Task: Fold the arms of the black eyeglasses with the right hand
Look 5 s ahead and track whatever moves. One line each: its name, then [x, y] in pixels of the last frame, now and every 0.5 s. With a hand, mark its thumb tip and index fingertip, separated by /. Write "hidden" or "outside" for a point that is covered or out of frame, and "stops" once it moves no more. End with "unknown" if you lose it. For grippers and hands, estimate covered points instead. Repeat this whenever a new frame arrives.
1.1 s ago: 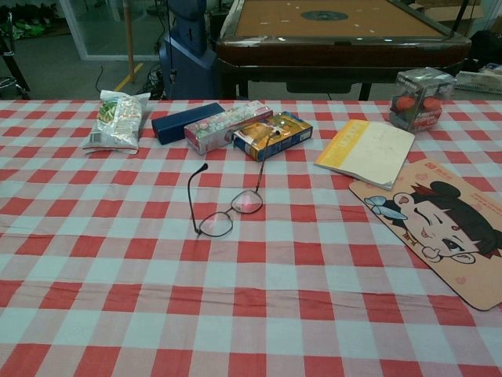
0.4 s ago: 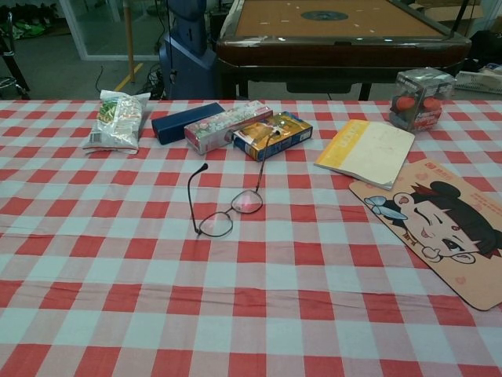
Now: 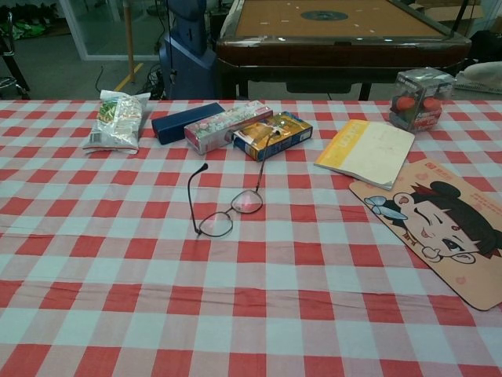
black eyeglasses: [229, 194] [229, 194] [229, 194] [227, 195] [227, 201] stops
silver robot hand: [500, 108]/[464, 72] [386, 138]/[330, 112] [323, 144]/[275, 122] [286, 166]/[243, 141] [257, 194]/[216, 175] [241, 218]/[202, 201] [235, 233]/[195, 219] [260, 188]/[221, 169] [320, 108]/[263, 75] [274, 181]/[207, 153] [246, 205]/[192, 183]

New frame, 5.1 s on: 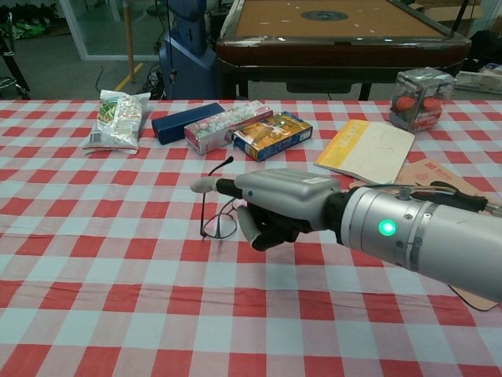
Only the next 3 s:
silver robot hand: [241, 207]/[191, 187] [251, 210]/[207, 191] [253, 215]/[213, 196] [254, 220]/[217, 202] [260, 204]/[221, 186] [384, 143]/[342, 107] outside

